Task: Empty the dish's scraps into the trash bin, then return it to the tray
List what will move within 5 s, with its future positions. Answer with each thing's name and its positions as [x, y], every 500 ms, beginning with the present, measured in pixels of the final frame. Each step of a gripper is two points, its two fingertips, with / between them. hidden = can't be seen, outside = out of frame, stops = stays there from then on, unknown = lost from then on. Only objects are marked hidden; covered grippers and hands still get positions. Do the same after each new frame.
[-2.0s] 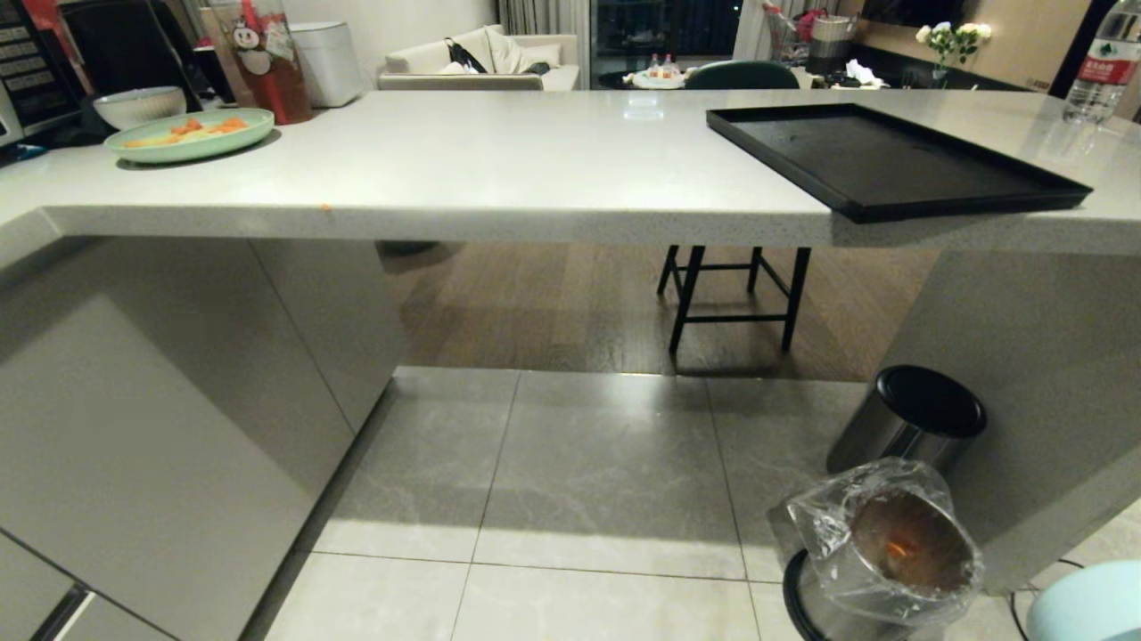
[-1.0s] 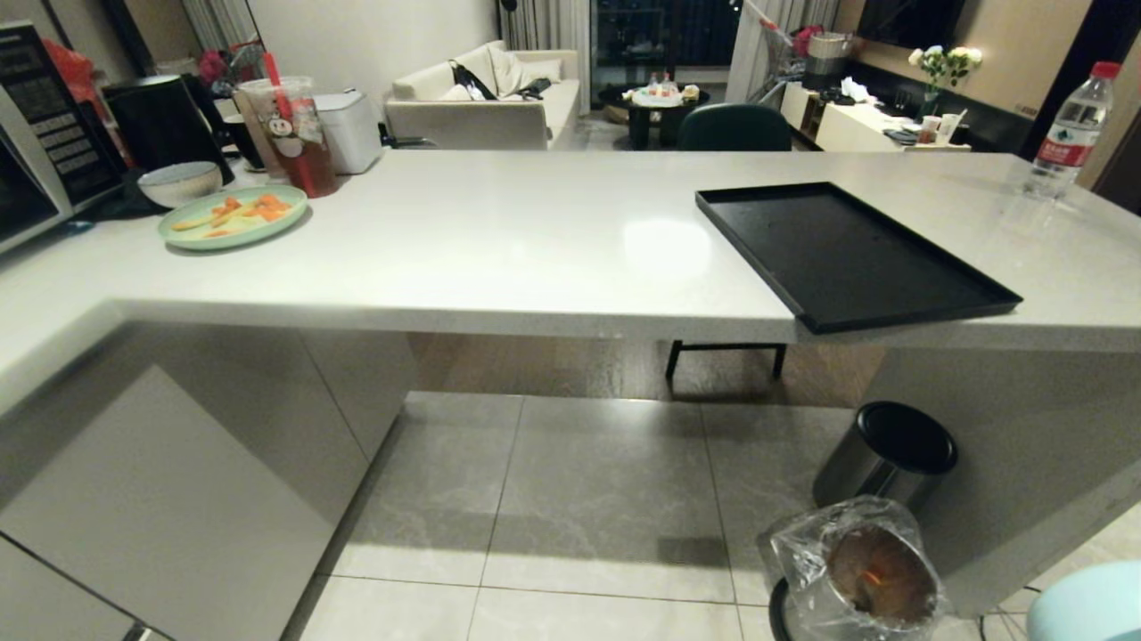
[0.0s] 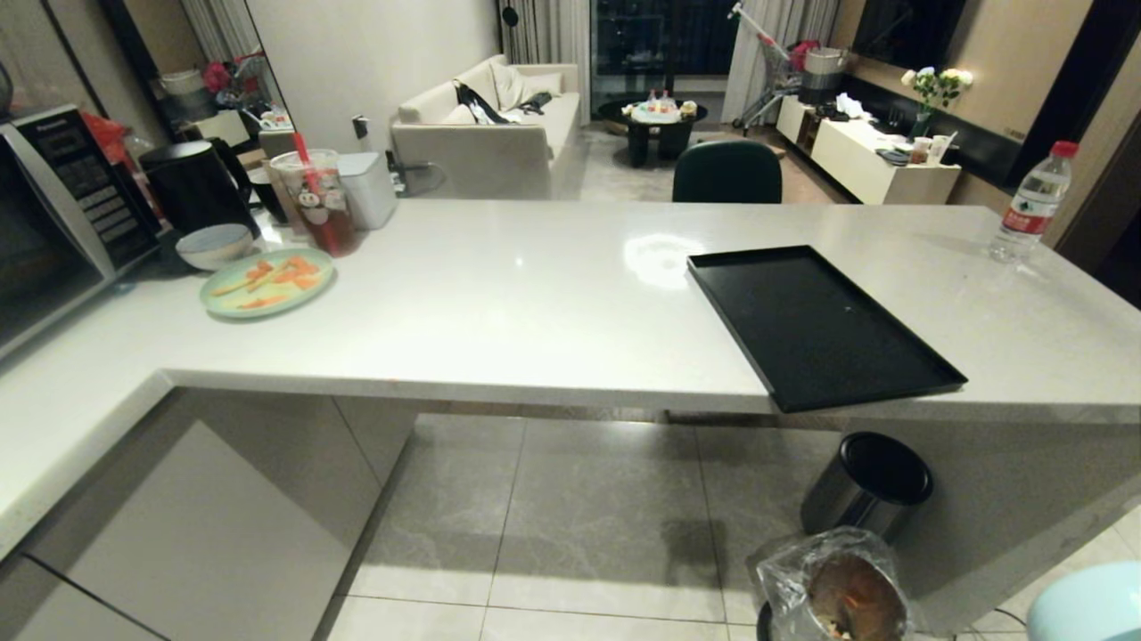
light blue bowl: [1109, 629] [1109, 629] [1109, 629] [1109, 629] [1109, 629] [1109, 629] [1110, 629] [1084, 577] [1026, 461] [968, 346] [915, 350]
robot's right gripper: outside outside outside outside outside outside outside outside outside [1025, 359]/[1028, 360] [933, 380]/[936, 381]

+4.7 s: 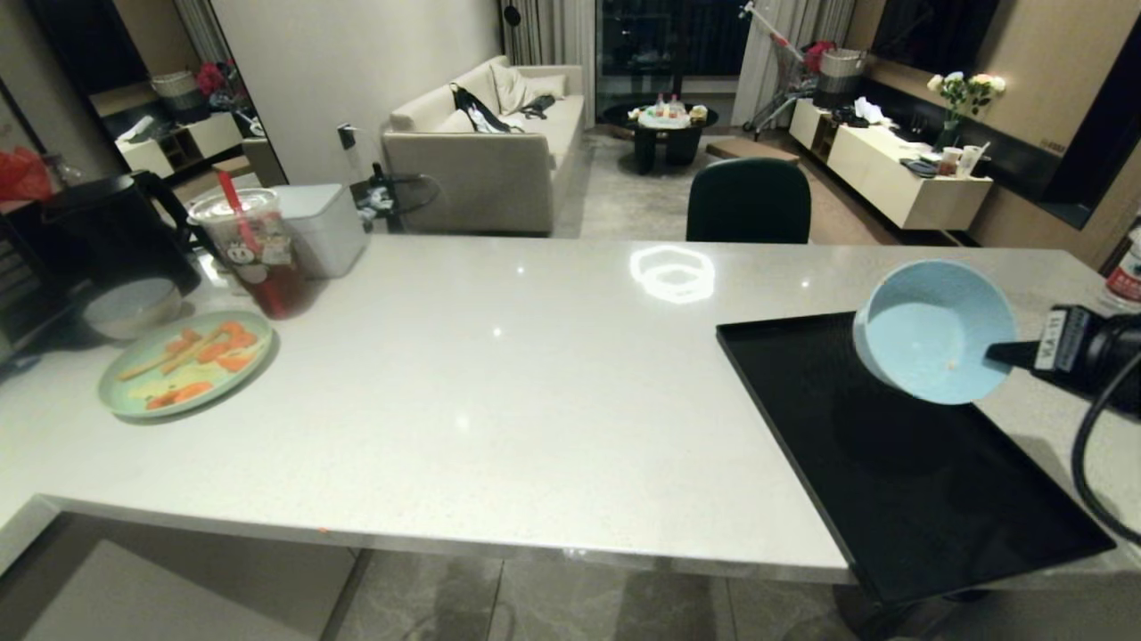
light blue bowl: [934, 333] [905, 358] [877, 384] [858, 402] [861, 407] [861, 414] stops
robot's right gripper: [985, 354]/[988, 355] [917, 392]/[919, 394] [898, 423]/[900, 424] [900, 424]/[903, 425] [906, 431]/[908, 433] [912, 438]/[915, 440] [893, 419]/[939, 448] [900, 403]/[977, 447] [968, 402]/[1051, 446] outside outside

